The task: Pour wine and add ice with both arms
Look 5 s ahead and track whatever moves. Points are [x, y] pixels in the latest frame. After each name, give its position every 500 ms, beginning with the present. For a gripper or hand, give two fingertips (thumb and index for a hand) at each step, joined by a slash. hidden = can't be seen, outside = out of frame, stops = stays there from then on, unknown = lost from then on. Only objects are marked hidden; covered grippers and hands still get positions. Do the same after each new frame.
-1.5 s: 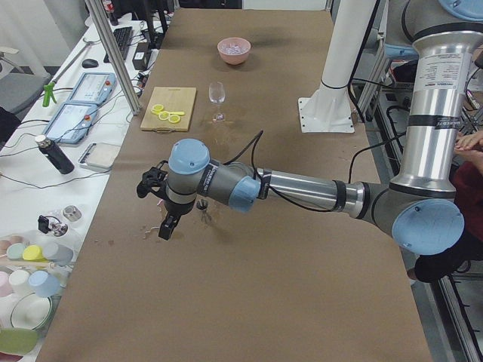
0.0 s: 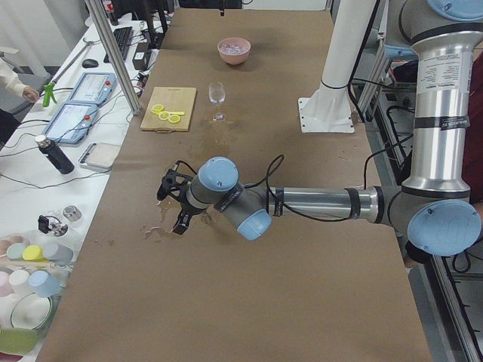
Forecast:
hand (red sleeve) on the right: outside outside [457, 205]/[454, 215] [456, 204]/[452, 214] [453, 203]/[447, 212] [451, 200]/[443, 209] [458, 158]/[446, 162] [466, 116]/[450, 114] [471, 92]/[453, 87] [473, 88]/[455, 82] [474, 89]/[455, 85]
robot's left gripper: [176, 228]/[186, 203] [185, 222]/[193, 199] [191, 219]/[198, 197] [194, 215]/[202, 194] [196, 218]/[203, 198] [192, 223]/[200, 202] [193, 220]/[200, 199] [197, 217]/[205, 197] [203, 221]/[210, 201] [206, 226]/[213, 206] [202, 225]/[210, 205]
robot's right gripper: [223, 17]/[225, 10] [225, 26]/[228, 19] [226, 35]/[229, 28] [227, 43]/[231, 35] [233, 46]/[237, 39] [238, 50]/[241, 43] [239, 52]/[242, 45] [239, 54]/[241, 48] stops

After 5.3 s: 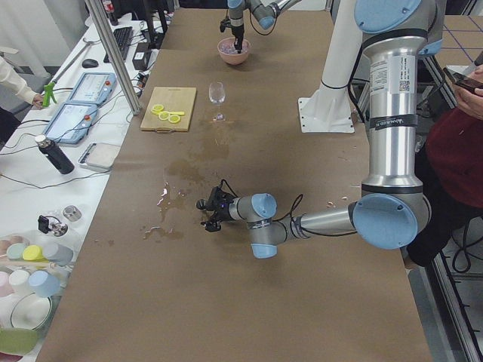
steel jigger: [204, 210] [204, 210] [204, 210] [204, 210] [204, 210] [204, 210] [204, 210] [202, 210] [201, 210] [199, 204] [196, 192]
clear ice cube: [238, 51] [238, 51] [236, 48] [235, 45] [232, 42] [229, 40] [227, 37] [224, 36] [222, 35] stops
robot's left gripper: [202, 224]/[209, 204] [203, 223]/[210, 204] [201, 223]/[208, 204] [200, 222]/[206, 205] [200, 220]/[205, 206] [200, 218]/[204, 207] [199, 217]/[203, 208] [199, 217]/[202, 209] [199, 215]/[201, 210] [199, 213]/[201, 208] [197, 201]/[198, 197]
robot's right gripper: [240, 55]/[241, 51] [240, 54]/[241, 52] [238, 52]/[239, 49] [236, 48]/[237, 45] [232, 44]/[233, 41] [228, 41]/[229, 39] [228, 40]/[228, 38] [225, 38]/[226, 35] [222, 36]/[223, 33] stops

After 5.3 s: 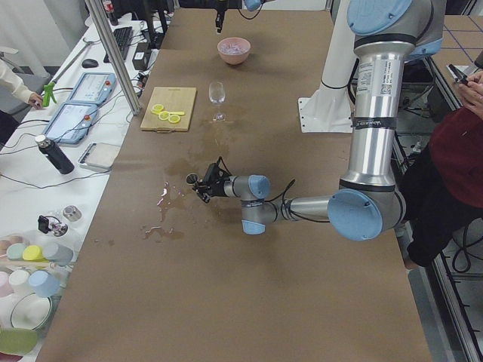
steel jigger: [195, 186] [193, 159] [191, 133] [193, 117] [201, 106] [211, 98] [211, 96] [211, 94] stops
clear ice cube: [218, 33] [216, 33] [214, 32] [214, 32] [214, 30] [214, 27] stops
robot's left gripper: [194, 190]/[196, 185] [188, 163]/[190, 159] [188, 137]/[191, 133] [191, 122]/[193, 118] [200, 109]/[202, 106] [207, 102]/[210, 100] [208, 98]/[210, 97] stops
robot's right gripper: [220, 34]/[221, 32] [218, 34]/[219, 31] [215, 33]/[216, 31] [214, 33]/[215, 31] [214, 31]/[215, 29] [214, 28]/[215, 26] stops

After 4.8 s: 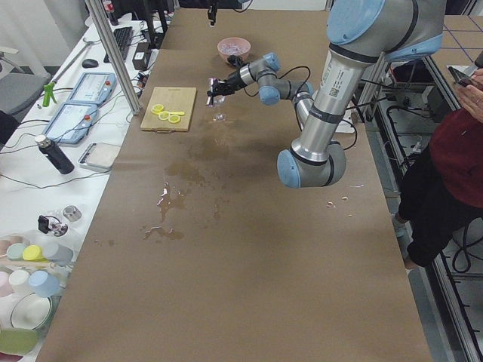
steel jigger: [211, 92] [212, 90] [213, 88] [212, 86] [212, 86] [211, 85] [210, 84] [209, 83] [208, 84] [203, 93] [199, 103]
clear ice cube: [212, 26] [212, 27] [211, 28] [208, 28] [207, 29] [206, 30] [205, 31] [204, 32] [202, 34] [200, 40] [198, 46]
robot's left gripper: [207, 95]/[210, 97] [210, 93]/[213, 95] [209, 91]/[212, 93] [209, 90]/[211, 92] [207, 89]/[210, 92] [206, 87]/[208, 90] [205, 85]/[207, 89] [205, 84]/[207, 87] [204, 78]/[206, 82] [198, 83]/[201, 87] [196, 104]/[199, 107]
robot's right gripper: [213, 27]/[214, 25] [213, 28]/[214, 25] [212, 29]/[213, 26] [209, 29]/[210, 27] [208, 30]/[208, 27] [206, 31]/[207, 29] [205, 32]/[206, 30] [205, 32]/[205, 30] [204, 34]/[204, 32] [202, 39]/[202, 37] [199, 47]/[199, 45]

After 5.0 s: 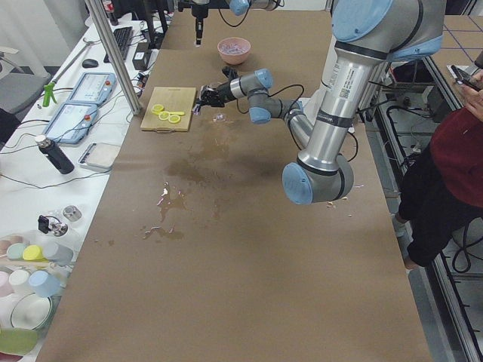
steel jigger: [199, 102] [197, 124] [194, 146] [192, 163] [189, 176] [188, 186] [189, 194] [189, 198] [188, 200] stops
clear ice cube: [198, 45] [201, 55] [204, 64] [208, 72] [213, 77] [216, 85] [217, 93] [217, 97] stops
robot's left gripper: [196, 103]/[199, 106] [192, 127]/[195, 128] [191, 153]/[195, 152] [185, 165]/[188, 162] [185, 181]/[188, 177] [186, 191]/[189, 188] [187, 200]/[190, 196] [187, 204]/[190, 200] stops
robot's right gripper: [199, 47]/[199, 44] [202, 57]/[201, 54] [206, 67]/[205, 64] [209, 74]/[207, 71] [214, 81]/[213, 78] [217, 84]/[216, 81] [218, 85]/[215, 79] [213, 75]/[208, 63] [209, 55]/[207, 44] [208, 37]/[206, 26] [209, 26]/[210, 18]

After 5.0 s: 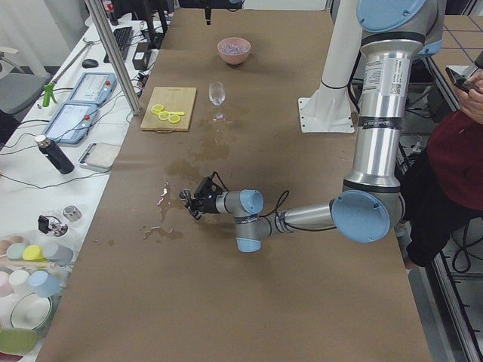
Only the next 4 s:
hand (red sleeve) on the right: [469, 90]/[454, 87] [470, 91]/[454, 87] [471, 91]/[454, 86] [471, 91]/[454, 86] [471, 91]/[454, 85] [471, 92]/[453, 86] [459, 103]/[444, 104] [447, 114]/[434, 122] [438, 123]/[427, 136]
robot's left gripper: [186, 207]/[189, 203] [185, 206]/[189, 201] [184, 206]/[189, 198] [184, 207]/[192, 194] [180, 208]/[191, 190] [169, 207]/[179, 186] [148, 215]/[159, 192] [141, 220]/[153, 195] [141, 223]/[153, 199]
robot's right gripper: [209, 26]/[210, 18] [209, 20]/[211, 13] [214, 14]/[217, 8] [224, 14]/[227, 8] [230, 12]/[233, 6] stops

